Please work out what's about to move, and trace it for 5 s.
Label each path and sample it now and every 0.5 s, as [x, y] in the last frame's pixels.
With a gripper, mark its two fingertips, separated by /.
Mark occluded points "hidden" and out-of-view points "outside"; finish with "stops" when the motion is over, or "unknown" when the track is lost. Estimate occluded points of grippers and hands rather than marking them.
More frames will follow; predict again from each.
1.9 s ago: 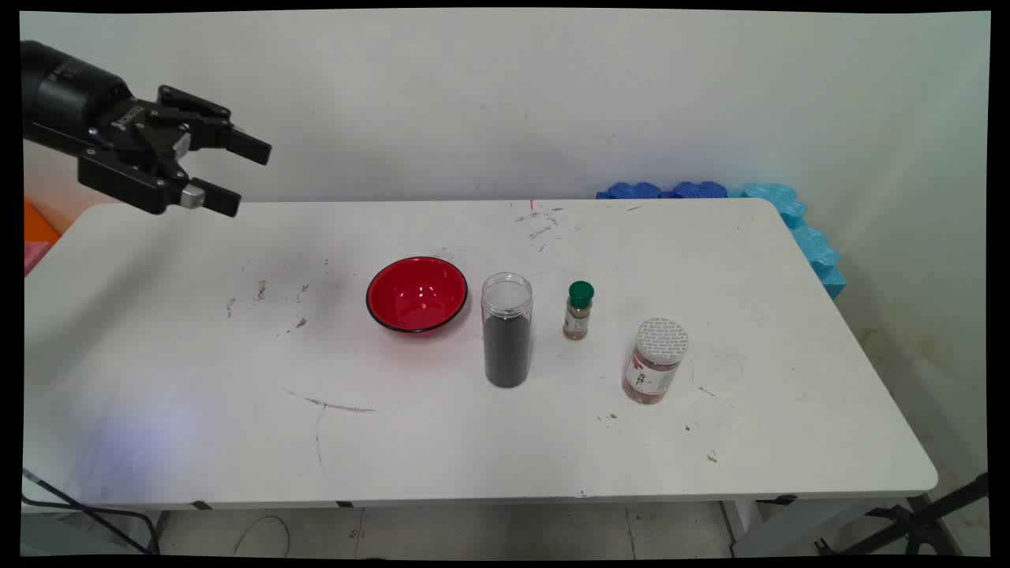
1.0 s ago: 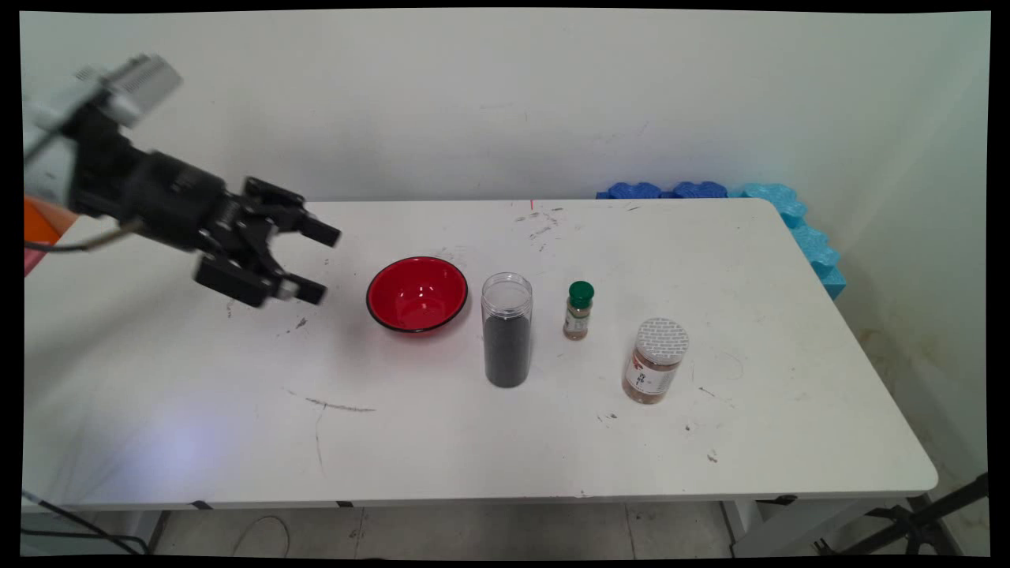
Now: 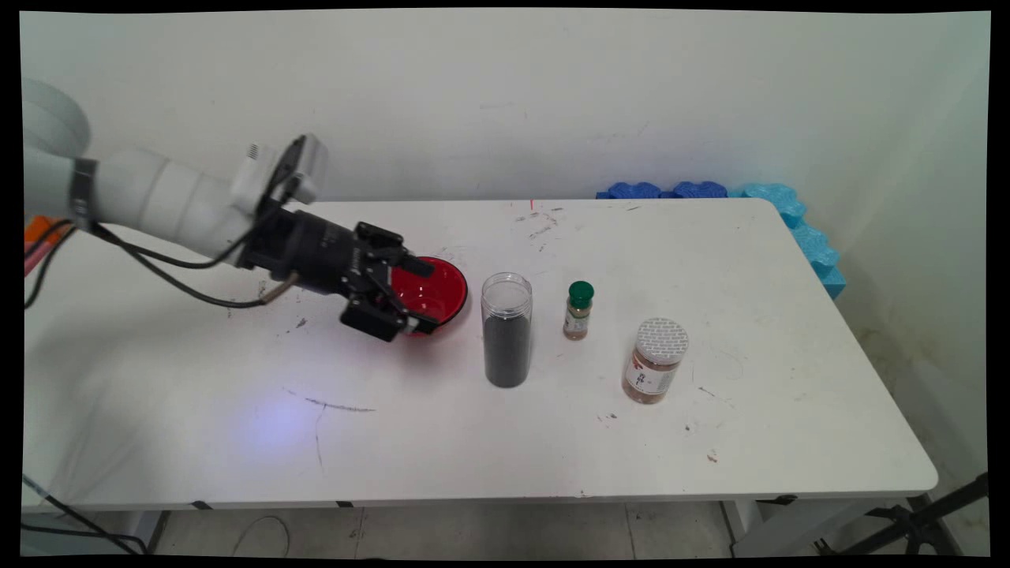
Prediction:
clear jar of black granules: [507, 330] [507, 330] [507, 330] [507, 330] [509, 329] [509, 325] [488, 305] [451, 278] [395, 262] [359, 271] [350, 282]
black two-finger gripper: [434, 327]/[432, 271] [458, 333]/[456, 278] [482, 338]/[479, 284] [506, 344]/[501, 291] [519, 338]/[514, 298] [521, 332]/[517, 295] [501, 312]/[495, 273] [464, 286]/[458, 245] [405, 271]/[406, 231] [370, 273]/[371, 242] [363, 274]/[362, 258]

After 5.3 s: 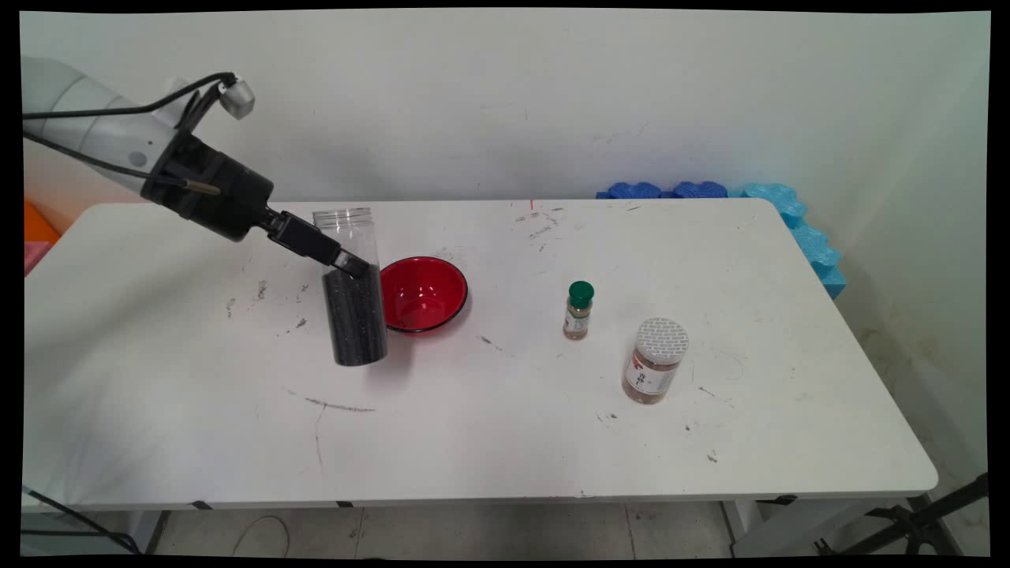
clear jar of black granules: [352, 287] [364, 294] [377, 300] [391, 304] [408, 300] [420, 291] [431, 280] [439, 268] [444, 258] [446, 248] [450, 241]
black two-finger gripper: [366, 273]/[363, 268] [379, 274]/[367, 277] [391, 274]/[370, 286] [403, 272]/[379, 294] [416, 260]/[391, 295] [425, 248]/[401, 291] [432, 240]/[410, 286] [437, 232]/[417, 279] [441, 224]/[423, 273] [443, 217]/[427, 267] [446, 209]/[431, 261]

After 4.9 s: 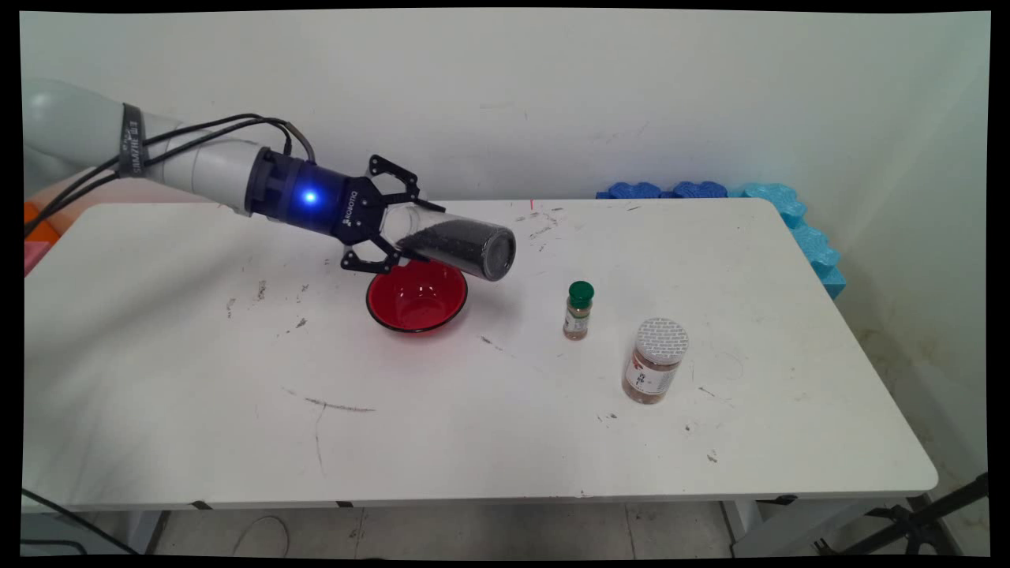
clear jar of black granules: [450, 241] [453, 236] [456, 230] [457, 226] [459, 221] [459, 218] [458, 215] [458, 212] [459, 211] [459, 218] [459, 230]
black two-finger gripper: [445, 210]/[431, 262] [448, 206]/[435, 258] [450, 202]/[437, 254] [451, 198]/[440, 251] [451, 193]/[441, 247] [451, 190]/[442, 245] [450, 188]/[442, 243] [448, 187]/[442, 242] [449, 186]/[443, 241] [451, 190]/[443, 245] [454, 196]/[443, 249]

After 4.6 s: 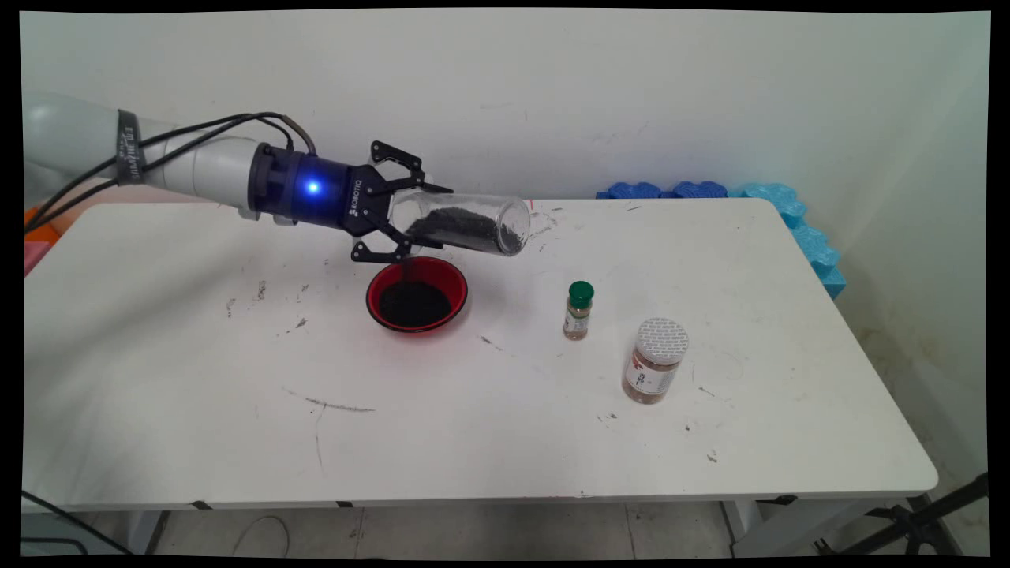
clear jar of black granules: [459, 219] [459, 233] [459, 241] [462, 228] [459, 220] [447, 221] [435, 237] [428, 258] [430, 280] [435, 302] [441, 324]
black two-finger gripper: [451, 191]/[443, 246] [455, 197]/[443, 250] [459, 199]/[442, 247] [462, 188]/[442, 224] [460, 185]/[440, 206] [453, 198]/[440, 200] [442, 226]/[441, 208] [431, 259]/[440, 227] [432, 287]/[441, 247] [438, 312]/[443, 267] [444, 337]/[446, 288]

